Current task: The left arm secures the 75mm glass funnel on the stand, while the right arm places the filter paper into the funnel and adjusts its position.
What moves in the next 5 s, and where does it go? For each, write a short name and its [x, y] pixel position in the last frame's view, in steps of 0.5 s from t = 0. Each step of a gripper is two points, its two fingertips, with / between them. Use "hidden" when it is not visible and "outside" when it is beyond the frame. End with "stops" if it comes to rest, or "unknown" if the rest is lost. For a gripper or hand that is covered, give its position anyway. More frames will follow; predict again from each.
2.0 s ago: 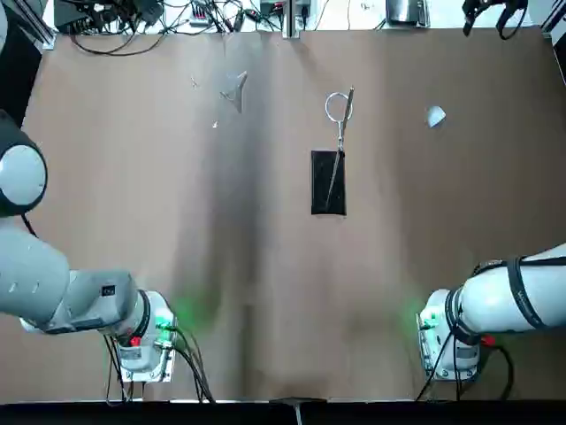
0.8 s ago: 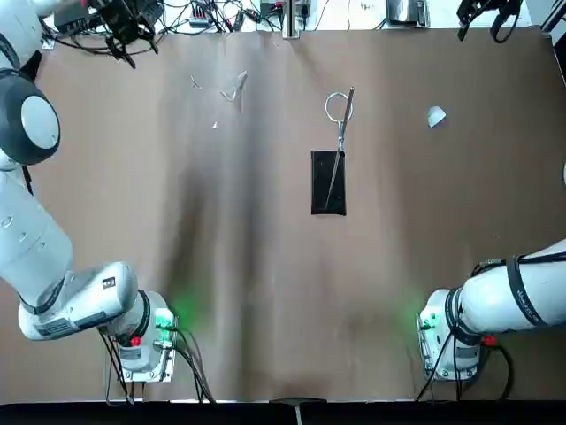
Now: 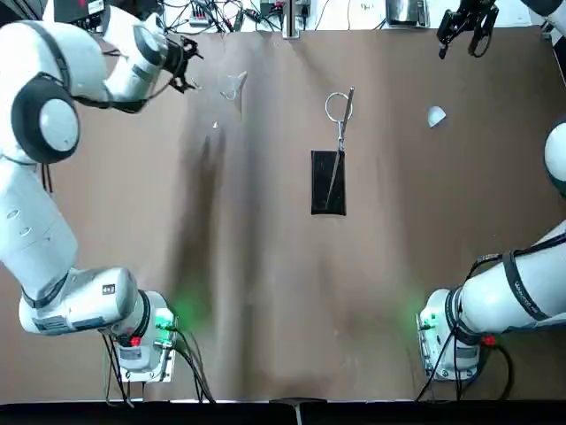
clear glass funnel: [234, 92] [234, 92] [234, 92] [234, 92] [234, 90] [235, 87] [236, 82] [233, 57] [234, 38] [234, 36] [238, 50]
left gripper: [195, 89]/[203, 58] [213, 95]/[219, 64] [223, 94]/[229, 65] [229, 89]/[233, 65] [230, 80]/[233, 63] [229, 75]/[232, 63] [229, 69]/[231, 64] [226, 48]/[228, 44] [226, 28]/[229, 24] [225, 23]/[228, 20] [227, 35]/[230, 33]
right gripper: [441, 58]/[471, 55] [455, 68]/[482, 76] [453, 78]/[479, 91] [448, 87]/[471, 103] [441, 92]/[457, 107] [437, 93]/[447, 106] [436, 92]/[445, 106] [434, 94]/[441, 108] [433, 97]/[440, 110] [432, 100]/[439, 111] [433, 103]/[437, 111]

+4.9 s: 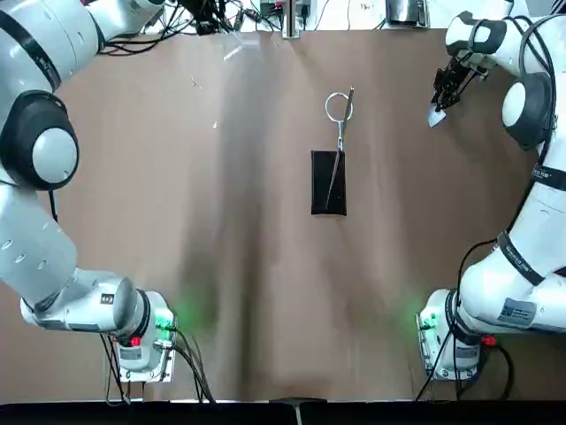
clear glass funnel: [238, 46] [236, 76] [231, 89] [230, 90] [235, 93] [238, 95] [246, 88] [265, 76] [291, 63] [308, 44] [311, 25]
white folded filter paper: [436, 116] [437, 116] [438, 115] [437, 113] [442, 105] [452, 80] [457, 59] [459, 54] stops
left gripper: [227, 31]/[230, 28] [226, 62]/[229, 60] [223, 74]/[227, 72] [222, 74]/[226, 72] [228, 80]/[232, 78] [229, 82]/[233, 80] [238, 78]/[241, 76] [255, 69]/[258, 66] [278, 59]/[281, 56] [291, 42]/[295, 38] [295, 21]/[298, 17]
right gripper: [432, 103]/[437, 112] [433, 106]/[436, 110] [434, 107]/[436, 110] [433, 106]/[435, 108] [437, 97]/[439, 100] [448, 70]/[450, 73] [452, 49]/[454, 51] [454, 43]/[456, 46] stops

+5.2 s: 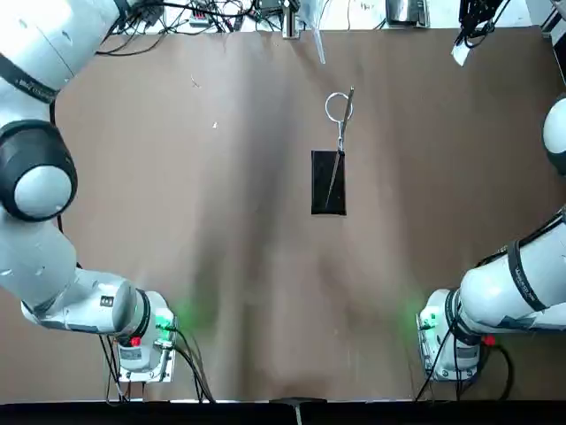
clear glass funnel: [312, 19] [314, 25] [317, 48] [328, 54] [333, 62] [336, 67] [339, 70] [342, 77] [343, 83] [342, 90] [340, 97]
white folded filter paper: [460, 54] [460, 54] [460, 54] [460, 54] [460, 54] [460, 54] [460, 54] [458, 54] [453, 54] [436, 54] [414, 55]
left gripper: [295, 12]/[299, 9] [297, 19]/[301, 16] [302, 40]/[306, 37] [313, 51]/[316, 48] [318, 60]/[321, 57] [323, 66]/[325, 63] [327, 71]/[329, 67] [330, 78]/[332, 75] [331, 84]/[334, 81] [329, 90]/[332, 87] [325, 96]/[329, 93]
right gripper: [455, 43]/[457, 46] [455, 43]/[457, 46] [455, 43]/[457, 46] [455, 43]/[457, 46] [455, 43]/[457, 46] [455, 43]/[457, 46] [455, 43]/[457, 46] [454, 43]/[455, 46] [448, 43]/[450, 46] [431, 44]/[432, 46] [408, 44]/[411, 47]

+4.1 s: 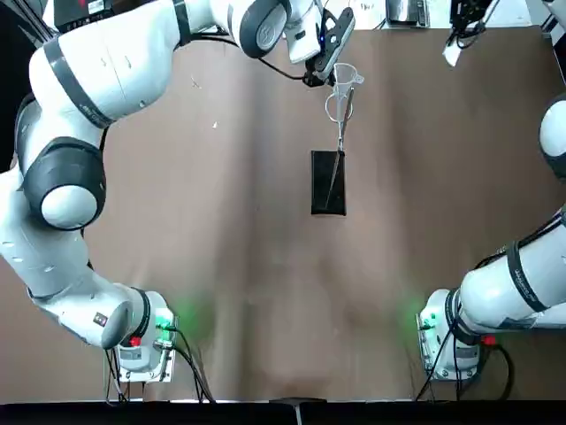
clear glass funnel: [343, 85] [341, 92] [340, 99] [338, 105] stops
white folded filter paper: [452, 54] [430, 55] [408, 55] [386, 57] [363, 71] [353, 79] [346, 89] [340, 103] [338, 106] stops
left gripper: [332, 86]/[334, 82] [328, 92]/[331, 88] [324, 97]/[328, 94] [320, 102]/[323, 99] [300, 85]/[305, 84] [273, 69]/[277, 67] [253, 62]/[257, 57] [224, 49]/[227, 40] [172, 44]/[175, 33] [149, 36]/[151, 26] [142, 33]/[146, 23]
right gripper: [447, 43]/[448, 46] [425, 44]/[427, 47] [403, 45]/[405, 47] [380, 46]/[383, 49] [355, 61]/[358, 64] [346, 71]/[349, 73] [339, 82]/[342, 85] [332, 97]/[335, 100] [330, 98]/[336, 102] [332, 90]/[344, 98] [360, 67]/[374, 77]

